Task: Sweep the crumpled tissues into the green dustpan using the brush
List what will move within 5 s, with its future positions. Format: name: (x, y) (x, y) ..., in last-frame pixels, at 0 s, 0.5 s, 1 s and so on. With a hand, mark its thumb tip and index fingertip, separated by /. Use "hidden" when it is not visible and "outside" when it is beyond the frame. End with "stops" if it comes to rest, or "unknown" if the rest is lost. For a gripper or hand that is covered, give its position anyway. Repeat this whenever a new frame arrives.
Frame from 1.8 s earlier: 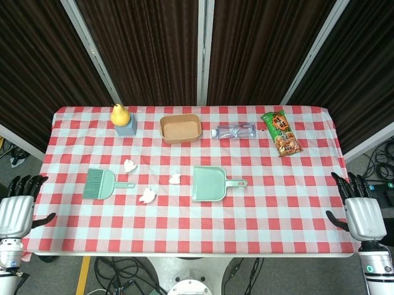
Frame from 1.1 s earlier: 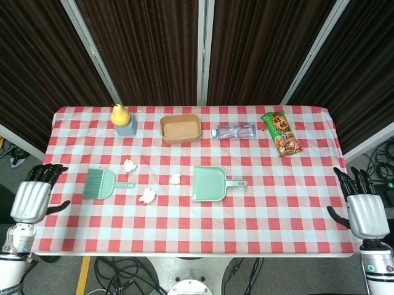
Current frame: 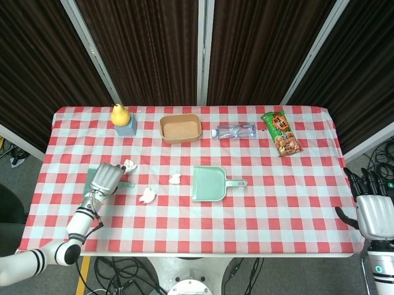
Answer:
green hand brush: (107, 184) (107, 184) (107, 184) (107, 184) (109, 184) (108, 184) (107, 186) (107, 188) (107, 188) (107, 185) (109, 175)
left robot hand: (118, 187)/(125, 168) (120, 187)/(126, 171) (122, 188)/(128, 174) (122, 188)/(129, 176) (123, 187)/(129, 174) (122, 184)/(126, 172) (121, 186)/(124, 174) (121, 188)/(125, 177) (122, 188)/(126, 177) (120, 185)/(124, 174) (120, 173)/(122, 161)
right robot hand: (336, 208)/(345, 168) (337, 208)/(346, 169) (340, 209)/(349, 170) (340, 210)/(350, 171) (339, 210)/(348, 170) (311, 206)/(309, 176) (267, 196)/(258, 175) (244, 191)/(236, 171) (237, 189)/(230, 171) (230, 185)/(224, 170) (225, 182)/(220, 167)

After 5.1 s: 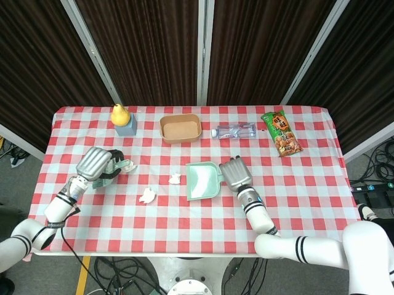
green hand brush: (110, 172) (129, 167) (146, 170) (167, 176) (170, 175) (149, 182) (163, 183) (182, 181) (175, 174) (148, 173) (130, 180)
green dustpan: (211, 181) (204, 183) (200, 183) (195, 184) (194, 184) (194, 187) (192, 188) (192, 188) (193, 187) (202, 185) (213, 183)
crumpled white tissue: (130, 166) hidden hidden hidden (183, 178) (181, 182) (181, 185) hidden (191, 183) (199, 181) (211, 180)
crumpled white tissue: (175, 179) (175, 179) (173, 179) (173, 184) (178, 189) (179, 194) (182, 198) (189, 198) (194, 196) (202, 194) (214, 193)
crumpled white tissue: (147, 196) (147, 196) (147, 196) (150, 198) (151, 195) (152, 194) (167, 197) (182, 198) (186, 195) (193, 192) (205, 191)
left robot hand: (120, 170)/(122, 158) (138, 163)/(140, 151) (155, 166)/(158, 154) (176, 171)/(179, 160) (177, 170)/(179, 159) (156, 177)/(156, 165) (170, 178)/(170, 167) (189, 176)/(189, 164) (183, 169)/(182, 157) (158, 170)/(159, 158) (142, 178)/(147, 166)
right robot hand: (225, 182)/(220, 166) (216, 184)/(211, 168) (211, 183)/(207, 168) (207, 183)/(204, 169) (207, 184)/(203, 170) (205, 186)/(201, 172) (202, 186)/(198, 173) (202, 186)/(198, 172) (205, 186)/(201, 172) (215, 184)/(211, 170) (227, 183)/(222, 167)

